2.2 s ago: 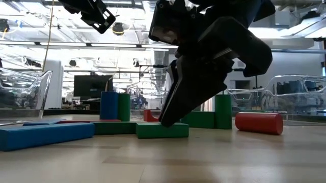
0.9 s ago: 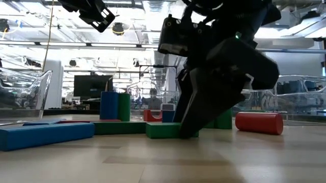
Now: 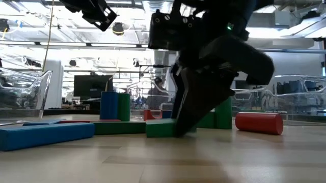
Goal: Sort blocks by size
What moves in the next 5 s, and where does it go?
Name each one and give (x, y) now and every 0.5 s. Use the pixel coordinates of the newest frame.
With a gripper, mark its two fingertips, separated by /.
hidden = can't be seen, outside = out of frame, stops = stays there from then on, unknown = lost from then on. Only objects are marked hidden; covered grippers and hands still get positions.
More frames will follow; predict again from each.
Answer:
flat green block: (171, 128) (150, 57) hidden hidden hidden hidden hidden hidden (62, 19) (16, 42) (2, 60)
robot's left gripper: (103, 19)/(93, 12) (109, 4)/outside outside outside outside outside outside outside (61, 28)/(57, 23) outside outside
robot's right gripper: (176, 132)/(171, 126) (155, 64)/(153, 59) (148, 7)/outside outside outside outside outside (154, 0)/outside (164, 10)/outside (172, 20)/(174, 7) (186, 27)/(187, 16)

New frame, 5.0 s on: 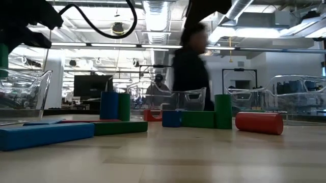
flat green block: (2, 60) hidden (1, 116) stops
robot's left gripper: outside (8, 64)/outside (67, 20)/(55, 10) (79, 5)/outside (87, 22)/(76, 14) (85, 23)/(73, 14) (91, 31)/(79, 23) (97, 45)/(85, 39) (97, 45)/(85, 39) (96, 46)/(84, 41) (96, 47)/(83, 42)
robot's right gripper: (186, 27)/(187, 16) (196, 31)/(196, 21) (201, 39)/(200, 30) (203, 61)/(201, 51) (185, 59)/(184, 50) (173, 58)/(172, 61) (179, 83)/(177, 85) (194, 98)/(192, 95) (191, 97)/(190, 96) (187, 96)/(186, 95) (176, 104)/(175, 103)

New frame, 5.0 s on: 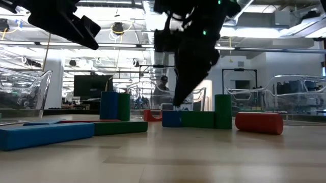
green cylinder: (122, 107) (122, 107) (122, 107) (122, 107) (122, 107) (122, 107) (122, 107) (122, 107) (121, 107) (129, 79) (139, 45)
robot's left gripper: (96, 47)/(83, 42) (96, 46)/(83, 42) (95, 47)/(83, 42) (96, 47)/(83, 42) (107, 57)/(96, 53) (108, 54)/(100, 50) (101, 60)/(92, 56) (100, 60)/(90, 56) (100, 60)/(90, 56) (100, 59)/(91, 56) (113, 43)/(105, 39)
robot's right gripper: (176, 104)/(175, 103) (194, 109)/(191, 107) (196, 112)/(194, 109) (196, 119)/(194, 117) (190, 118)/(188, 114) (160, 90)/(159, 89) (127, 79)/(130, 80) (123, 103)/(125, 103) (115, 98)/(117, 99) (118, 99)/(119, 100) (131, 43)/(132, 48)

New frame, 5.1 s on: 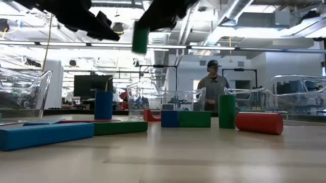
green cylinder: (141, 38) (151, 2) (146, 1) (143, 1) (146, 3) (146, 3) (149, 25) (151, 46) (153, 70) (153, 91) (150, 97)
robot's left gripper: (117, 38)/(109, 34) outside outside (152, 5)/outside (152, 3)/outside (153, 3)/outside (153, 23)/(151, 18) (152, 37)/(154, 35) (155, 73)/(157, 73) (151, 93)/(152, 93) (147, 94)/(148, 94)
robot's right gripper: (137, 27)/(138, 33) outside outside outside outside outside (171, 17)/(173, 19) (189, 26)/(190, 28) (196, 29)/(195, 32) (199, 38)/(198, 40) (199, 40)/(198, 41)

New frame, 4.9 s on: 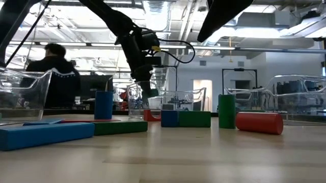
green cylinder: (150, 94) (151, 112) (149, 112) (147, 112) stops
robot's left gripper: (147, 94)/(148, 94) (147, 92)/(148, 92) (148, 79)/(146, 76) (143, 87)/(140, 86) (134, 89)/(131, 90) (132, 88)/(131, 90) (135, 74)/(135, 77) (128, 29)/(124, 22) (110, 4)/outside (116, 41)/(103, 35) (134, 78)/(126, 78)

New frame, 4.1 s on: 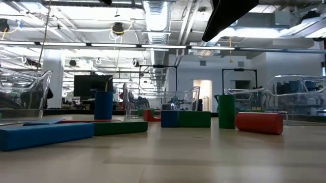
red arch block: (154, 116) (154, 116) (154, 116) (154, 116) (155, 116) (155, 115) (154, 115) (153, 115) (157, 116) (161, 115) (162, 114)
robot's left gripper: (108, 3)/outside (122, 48)/(112, 43) (134, 88)/(127, 89) (147, 97)/(140, 100) (146, 108)/(140, 111) (149, 108)/(143, 111) (154, 103)/(149, 106) (151, 105)/(147, 106) (152, 115)/(150, 117) (158, 110)/(158, 111) (154, 112)/(154, 112)

